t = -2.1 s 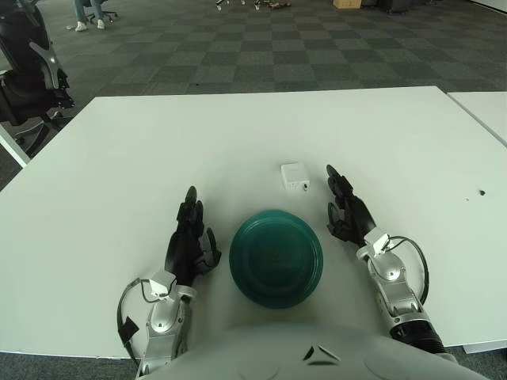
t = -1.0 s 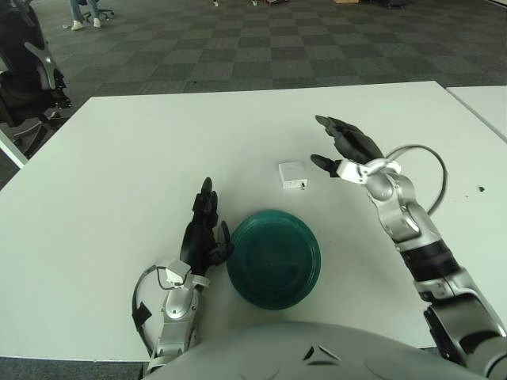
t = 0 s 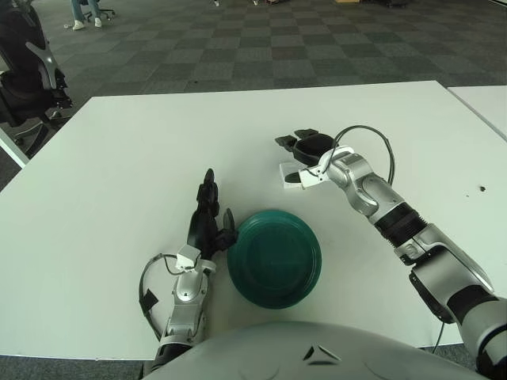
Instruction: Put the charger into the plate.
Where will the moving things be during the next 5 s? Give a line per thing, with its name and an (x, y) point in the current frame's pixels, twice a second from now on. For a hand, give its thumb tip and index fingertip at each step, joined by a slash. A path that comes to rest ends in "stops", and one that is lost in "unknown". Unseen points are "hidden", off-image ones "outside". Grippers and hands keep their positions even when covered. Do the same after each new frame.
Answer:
white charger: (295, 177) (294, 176) (294, 173) (298, 169) (299, 168) (302, 167) (309, 161) (317, 143) (297, 144) (279, 196) (276, 252)
right robot hand: (285, 179)/(276, 140) (288, 190)/(279, 154) (291, 191)/(282, 154) (292, 186)/(287, 152) (293, 184)/(290, 153) (297, 183)/(293, 153) (305, 179)/(298, 148) (311, 164)/(302, 131) (292, 167)/(275, 131) (283, 220)/(249, 185) (292, 274)/(239, 244)

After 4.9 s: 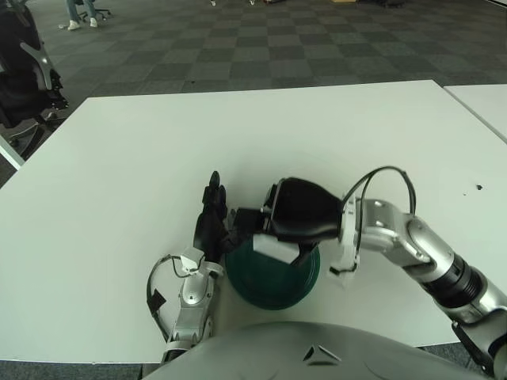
white charger: (278, 243) (272, 276) (282, 257) (273, 254) (269, 254) (260, 260) stops
left robot hand: (233, 209)/(215, 172) (234, 211)/(215, 176) (233, 207)/(215, 172) (226, 202)/(215, 169) (220, 200)/(216, 170) (213, 197)/(213, 168) (210, 198)/(212, 169) (216, 208)/(216, 173) (218, 212)/(215, 178) (213, 213)/(211, 179) (212, 216)/(212, 182)
right robot hand: (294, 264)/(241, 236) (288, 297)/(235, 263) (299, 279)/(247, 247) (287, 282)/(243, 247) (285, 281)/(244, 243) (284, 280)/(238, 236) (284, 277)/(232, 225) (285, 255)/(245, 190) (303, 214)/(283, 159) (312, 198)/(298, 153) (325, 196)/(316, 158)

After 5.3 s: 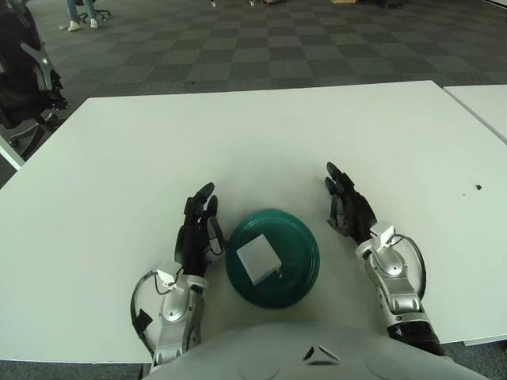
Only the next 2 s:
left robot hand: (212, 218)/(212, 184) (209, 220)/(208, 185) (212, 223)/(200, 188) (212, 224)/(196, 188) (212, 226)/(192, 189)
right robot hand: (334, 196)/(328, 163) (341, 194)/(339, 159) (341, 194)/(340, 158) (343, 194)/(345, 159) (346, 195)/(349, 159)

